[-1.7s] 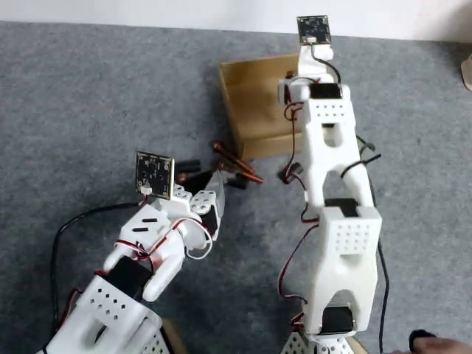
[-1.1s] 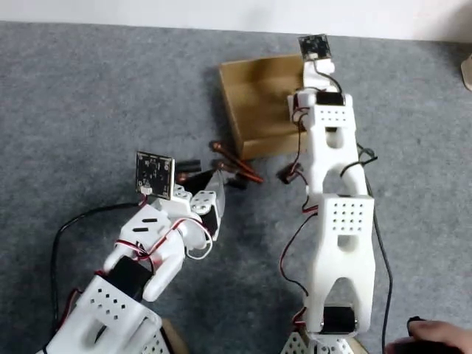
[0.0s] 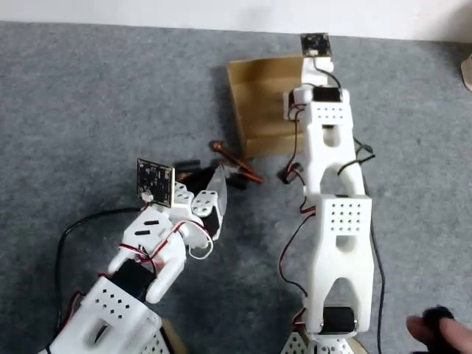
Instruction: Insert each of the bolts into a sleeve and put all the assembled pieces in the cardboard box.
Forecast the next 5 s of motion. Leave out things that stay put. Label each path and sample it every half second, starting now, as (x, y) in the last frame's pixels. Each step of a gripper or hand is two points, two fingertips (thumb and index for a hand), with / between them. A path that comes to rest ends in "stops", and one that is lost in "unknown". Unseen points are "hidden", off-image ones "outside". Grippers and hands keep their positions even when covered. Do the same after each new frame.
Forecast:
left gripper: (216, 167)/(222, 165) (210, 162)/(216, 162) (196, 169)/(203, 170) (180, 187)/(186, 189) (174, 193)/(181, 194) (168, 192)/(175, 192) (165, 194)/(173, 194) (167, 198)/(180, 197) (170, 194)/(188, 193) (172, 192)/(192, 189) (174, 191)/(192, 188)
right gripper: (296, 111)/(314, 111) (302, 100)/(322, 101) (303, 95)/(324, 96) (299, 101)/(321, 101) (297, 114)/(319, 112) (299, 132)/(322, 130) (296, 161)/(319, 158) (292, 192)/(314, 189) (297, 216)/(320, 212) (298, 231)/(321, 226) (297, 240)/(320, 235)

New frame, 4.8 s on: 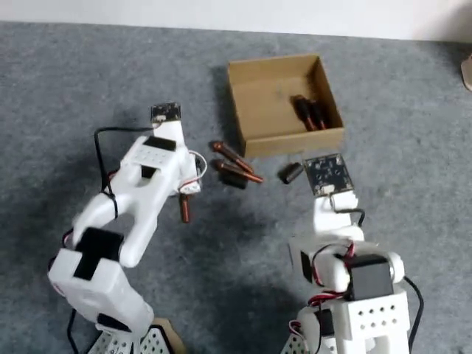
copper bolt: (184, 198) (183, 198) (183, 198) (178, 202) (168, 215) stops
left gripper: (173, 192)/(193, 189) (174, 191)/(191, 188) (176, 190)/(188, 187) (171, 193)/(183, 191) (159, 204)/(172, 200) stops
right gripper: (297, 238)/(320, 233) (297, 243)/(319, 239) (296, 249)/(318, 245) (300, 245)/(321, 241) (296, 231)/(318, 229) (290, 199)/(310, 201) (284, 179)/(303, 185) (282, 171)/(298, 180) (283, 168)/(295, 181) stops

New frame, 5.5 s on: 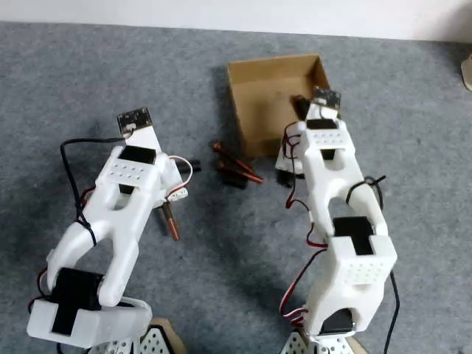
copper bolt: (169, 217) (169, 216) (170, 213) (177, 192) (186, 173) (196, 161) (207, 148) (216, 138) (225, 131) (231, 141) (231, 147)
black sleeve: (289, 176) (299, 164) hidden hidden hidden hidden (270, 195) (266, 195) (259, 195) stops
left gripper: (159, 207)/(171, 202) (159, 206)/(171, 201) (160, 204)/(173, 199) (168, 184)/(180, 181) (178, 167)/(191, 165) (190, 155)/(203, 155) (202, 142)/(215, 144) (212, 131)/(225, 134) (221, 121)/(235, 124) (227, 133)/(242, 136) (227, 142)/(243, 143)
right gripper: (287, 169)/(294, 183) (296, 157)/(304, 170) (298, 148)/(308, 156) (293, 162)/(305, 164) (287, 175)/(299, 174) (277, 183)/(290, 181) (267, 191)/(281, 188) (259, 195)/(273, 190) (252, 195)/(266, 189) (251, 195)/(265, 189) (250, 193)/(264, 186)

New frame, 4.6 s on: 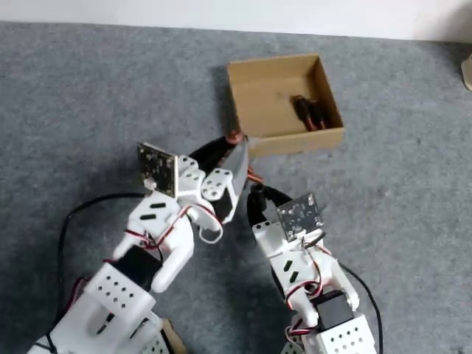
copper bolt: (232, 145) (231, 148) (231, 152) (239, 149) (246, 154) (246, 153) (246, 148) (245, 147) (247, 160) (249, 173) (252, 179)
left gripper: (228, 137)/(243, 140) (227, 143)/(243, 144) (226, 148)/(242, 148) (235, 143)/(251, 145) (240, 148)/(257, 150) (241, 146)/(258, 149) (242, 141)/(259, 144) (240, 140)/(257, 142) (242, 155)/(258, 158) (243, 168)/(259, 171) (240, 175)/(265, 179)

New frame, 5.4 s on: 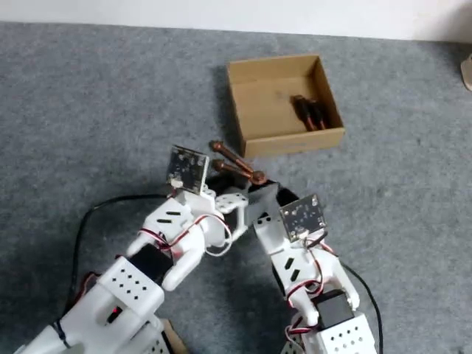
copper bolt: (258, 183) (263, 184) (267, 188) (274, 196) (284, 193) (286, 173) (287, 153) (288, 134) (287, 122) (286, 111) (287, 108)
black sleeve: (259, 191) (263, 191) (267, 194) (274, 201) (284, 195) (286, 170) (287, 148) (287, 128) (286, 116) (285, 105) hidden
left gripper: (235, 177)/(277, 184) (232, 177)/(287, 197) (232, 175)/(273, 191) (231, 172)/(239, 172) (227, 174)/(235, 174) (227, 175)/(234, 175) (226, 177)/(233, 176) stops
right gripper: (252, 192)/(267, 184) (256, 191)/(272, 184) (260, 194)/(276, 187) (268, 201)/(283, 196) (276, 196)/(291, 191) (278, 172)/(293, 168) (280, 149)/(294, 146) (282, 129)/(295, 126) (280, 118)/(294, 115) (279, 107)/(293, 103) (280, 104)/(293, 101)

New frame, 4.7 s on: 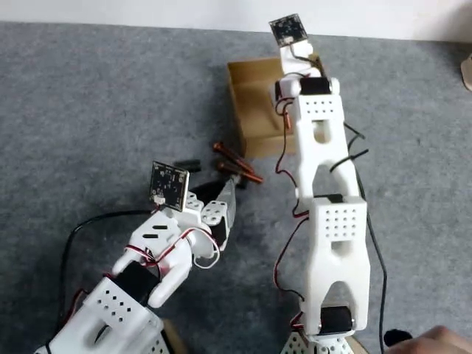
copper bolt: (285, 106) (287, 108) (289, 111) hidden hidden (299, 117) stops
black sleeve: (285, 100) hidden hidden hidden hidden (299, 114) stops
left gripper: (225, 181)/(232, 179) (225, 181)/(232, 179) (225, 181)/(232, 179) (225, 181)/(232, 179) (225, 181)/(232, 179) (225, 181)/(232, 179) (225, 180)/(232, 178) (209, 171)/(219, 170) (206, 169)/(215, 167) (203, 179)/(213, 177) (202, 185)/(213, 181)
right gripper: (279, 103)/(292, 99) (281, 105)/(294, 102) (283, 108)/(296, 105) (280, 113)/(297, 108) (282, 111)/(302, 105) (290, 103)/(309, 98) (294, 101)/(314, 98) (309, 94)/(330, 95) (308, 94)/(329, 94) (314, 115)/(336, 115) (317, 147)/(339, 147)
hand on the right: (385, 353)/(402, 345) (371, 348)/(388, 341) (357, 343)/(374, 337) (352, 335)/(371, 333) (367, 336)/(389, 340) outside outside outside outside outside outside

